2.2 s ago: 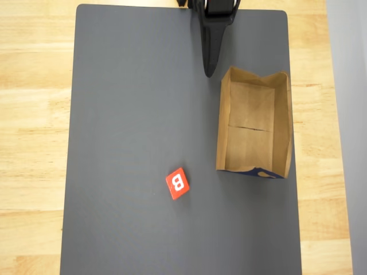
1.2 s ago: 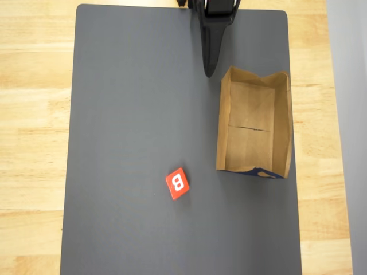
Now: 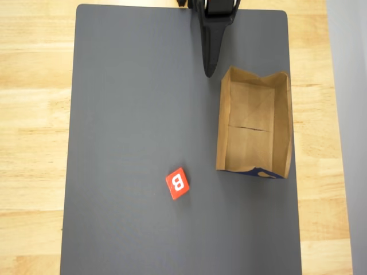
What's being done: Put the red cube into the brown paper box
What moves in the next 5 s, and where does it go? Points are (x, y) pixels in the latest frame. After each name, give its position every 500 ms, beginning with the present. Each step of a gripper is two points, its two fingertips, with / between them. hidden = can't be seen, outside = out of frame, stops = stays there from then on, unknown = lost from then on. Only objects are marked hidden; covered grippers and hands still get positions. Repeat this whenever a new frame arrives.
black robot gripper: (208, 75)/(209, 77) (209, 76)/(210, 77) (198, 82)/(202, 95) (183, 91)/(192, 118) (171, 118)/(187, 171) (168, 139)/(181, 198) (171, 151)/(185, 208) (174, 156)/(188, 206) (171, 163)/(179, 201) (167, 168)/(173, 197) (165, 173)/(170, 199)

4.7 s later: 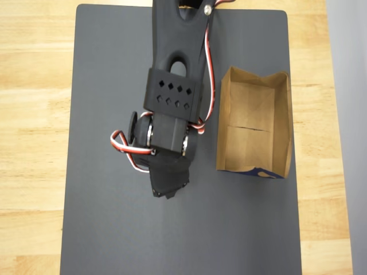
red letter cube: hidden hidden hidden (258, 137) (259, 128) (258, 119) (264, 137) (267, 148) stops
black robot gripper: (166, 170)/(171, 196) (165, 174)/(170, 200) (199, 159)/(211, 182) (234, 142)/(255, 162) (245, 128)/(267, 146) (244, 120)/(265, 136) (241, 119)/(266, 139) (222, 127)/(237, 138) (197, 118)/(199, 119) (190, 97)/(191, 99) (195, 84)/(196, 86)

